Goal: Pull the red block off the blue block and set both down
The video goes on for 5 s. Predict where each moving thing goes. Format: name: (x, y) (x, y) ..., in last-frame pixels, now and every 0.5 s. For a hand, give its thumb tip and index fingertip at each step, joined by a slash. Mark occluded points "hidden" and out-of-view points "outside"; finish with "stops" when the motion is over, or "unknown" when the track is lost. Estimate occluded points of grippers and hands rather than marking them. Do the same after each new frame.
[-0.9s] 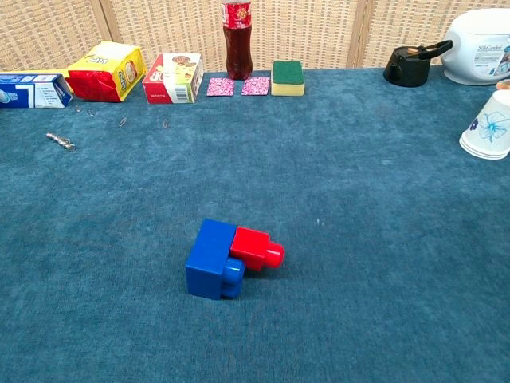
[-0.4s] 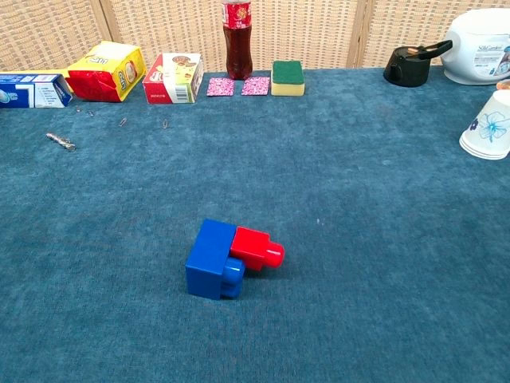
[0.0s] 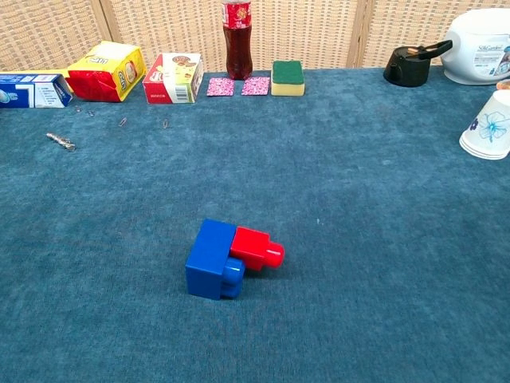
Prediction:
blue toy block: (214, 259) (214, 259) (214, 259) (214, 259) (221, 259) (243, 174) (281, 126) (341, 119) (376, 124) (390, 125) (392, 129)
red toy block: (256, 249) (256, 249) (256, 249) (256, 249) (262, 250) (283, 161) (325, 119) (389, 114) (426, 120) (439, 117) (442, 118)
left robot hand: outside (0, 180)/(35, 86) (123, 240)/(175, 154) (175, 272)/(209, 198) (220, 290)/(237, 226) (244, 200)/(256, 137) (279, 148)/(303, 90) (338, 140)/(364, 81) (375, 147)/(398, 87) (392, 148)/(411, 86) (393, 151)/(412, 89)
right robot hand: outside outside outside outside outside outside (508, 142)/(497, 86) (477, 140)/(460, 87) (452, 137)/(437, 92) (442, 136)/(427, 97) (437, 134)/(430, 100)

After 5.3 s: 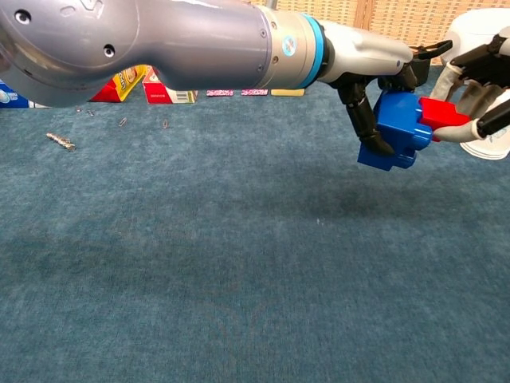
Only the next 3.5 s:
blue toy block: (394, 131) (364, 120) (276, 111) (233, 147) (223, 184) (214, 187) stops
red toy block: (443, 119) (467, 117) (453, 169) (437, 210) (432, 230) stops
left robot hand: (394, 152)/(413, 91) (359, 144)/(383, 81) (271, 133)/(291, 74) (230, 162)/(244, 112) (215, 185)/(234, 127) (166, 168)/(192, 81) (111, 151)/(132, 55) outside
right robot hand: (433, 133)/(431, 101) (464, 129)/(461, 99) (457, 171)/(447, 145) (476, 172)/(457, 141) (501, 160)/(477, 121) outside outside outside

